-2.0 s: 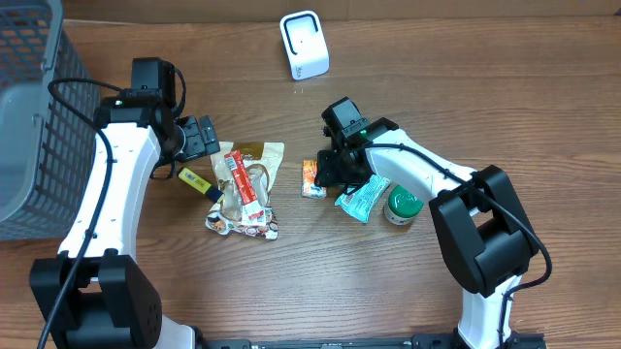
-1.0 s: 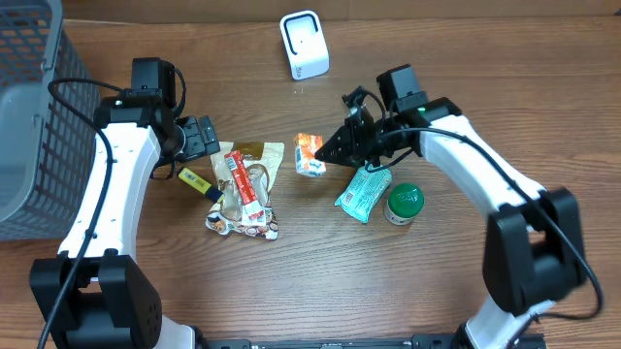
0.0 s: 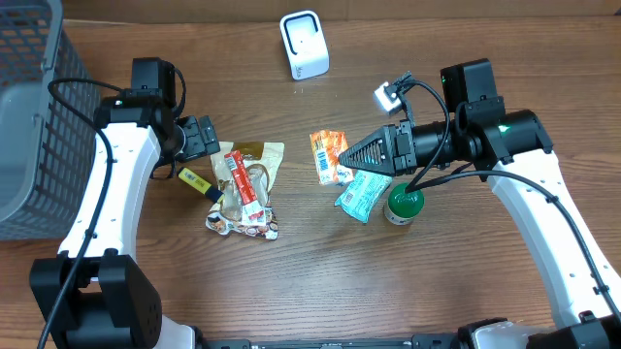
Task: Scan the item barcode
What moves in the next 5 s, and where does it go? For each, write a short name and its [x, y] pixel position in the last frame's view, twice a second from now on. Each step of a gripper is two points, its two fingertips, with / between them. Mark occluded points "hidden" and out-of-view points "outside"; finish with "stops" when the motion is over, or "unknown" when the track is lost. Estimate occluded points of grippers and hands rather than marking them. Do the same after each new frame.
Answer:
small orange packet: [331, 157] [335, 156] [354, 111] [372, 50] [359, 23] [327, 20] [303, 19] [313, 23] [319, 21] hidden [502, 134]
right gripper: [339, 158]/[342, 161] [343, 157]/[345, 160] [361, 113]/[364, 117] [378, 54]/[382, 58] [364, 28]/[368, 32] [328, 24]/[333, 26] [301, 22]/[306, 23] [309, 26]/[314, 27] [314, 24]/[319, 26] outside [499, 125]/[506, 130]

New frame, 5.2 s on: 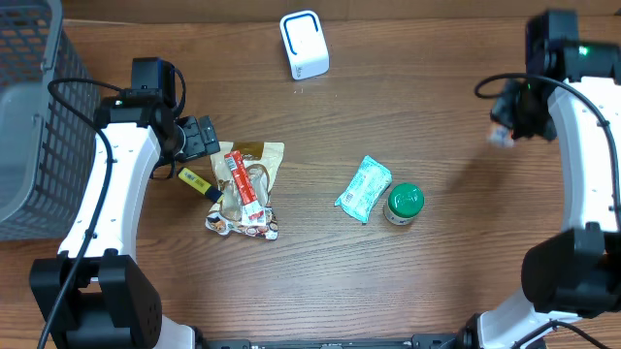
small orange packet: [502, 134] [486, 179] [491, 190] stops
teal wipes pouch: [363, 189] [363, 189] [363, 189] [363, 189] [363, 189] [363, 189] [360, 189] [345, 191] [331, 193] stops
right gripper: [499, 125]/[506, 130] [476, 150]/[495, 163] [431, 132]/[463, 151] [365, 147]/[394, 163] [354, 181]/[379, 195] [354, 184]/[380, 198] [349, 185]/[375, 199] [327, 191]/[357, 207] [305, 197]/[339, 214] [303, 185]/[334, 201] [302, 173]/[330, 188]

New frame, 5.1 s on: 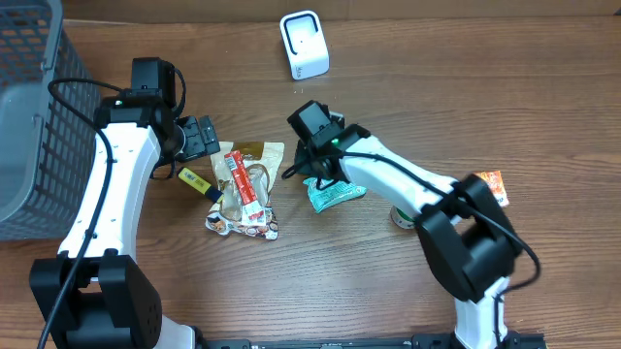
right gripper: [302, 171]/[329, 185] [302, 184]/[326, 193] [329, 168]/[353, 176] [346, 171]/[369, 179] [339, 182]/[360, 190] [335, 196]/[359, 203] [337, 196]/[357, 201] [339, 192]/[355, 196] [341, 190]/[352, 193] [341, 190]/[350, 193] [341, 190]/[347, 193]

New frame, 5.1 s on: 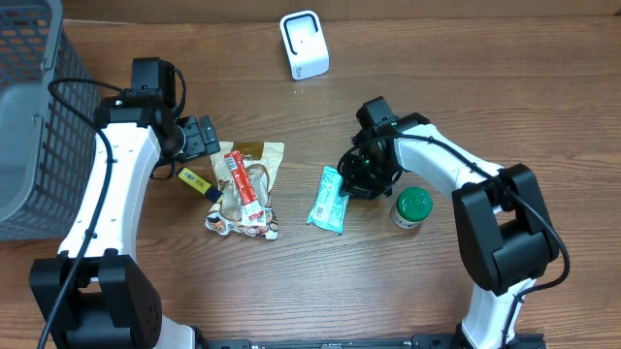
teal wipes pouch: [329, 199] [320, 188] [329, 182] [349, 178] [347, 145] [344, 66] hidden hidden [318, 4] [312, 4] [302, 7]
right gripper: [342, 190]/[346, 193] [333, 181]/[336, 184] [343, 176]/[346, 179] [364, 173]/[367, 175] [362, 141]/[365, 145] [362, 61]/[365, 65] outside outside [314, 3]/[319, 4] [310, 6]/[315, 7] [302, 13]/[307, 13]

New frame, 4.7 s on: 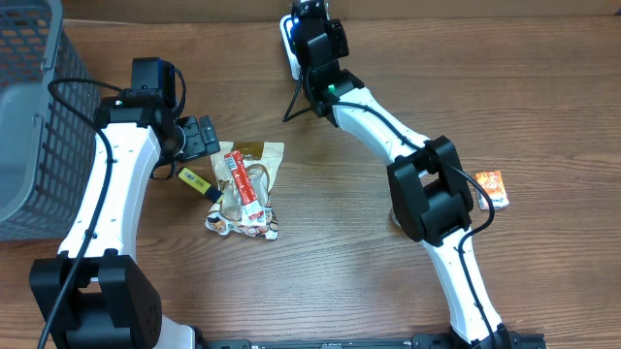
teal wipes pouch: [309, 4] [297, 10] [296, 10] hidden [444, 131] [465, 162] stops
green-lidded jar: [411, 207] [411, 207] [411, 207] [411, 207] [411, 207] [411, 207] [411, 207] [411, 207] [411, 207] [404, 204] [387, 195]
right gripper: [308, 8]/[312, 9] [298, 16]/[303, 16] [298, 16]/[303, 16] outside [446, 114]/[463, 122] [464, 145]/[503, 160] [429, 151]/[472, 162] [407, 165]/[451, 173] [399, 188]/[440, 196] [388, 201]/[425, 208] [372, 196]/[407, 204]

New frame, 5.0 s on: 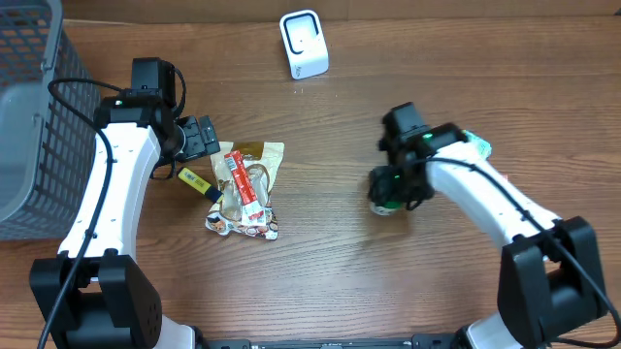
green-lidded jar: [387, 195] [379, 190] [372, 185] [364, 180] stops
right gripper: [372, 196]/[407, 204] [359, 185]/[399, 193] [347, 174]/[392, 183] [335, 163]/[384, 173] [337, 162]/[387, 187] [343, 175]/[386, 197] [342, 181]/[385, 191] [337, 180]/[384, 182] [337, 181]/[385, 184] [336, 185]/[384, 186] [338, 191]/[381, 190]

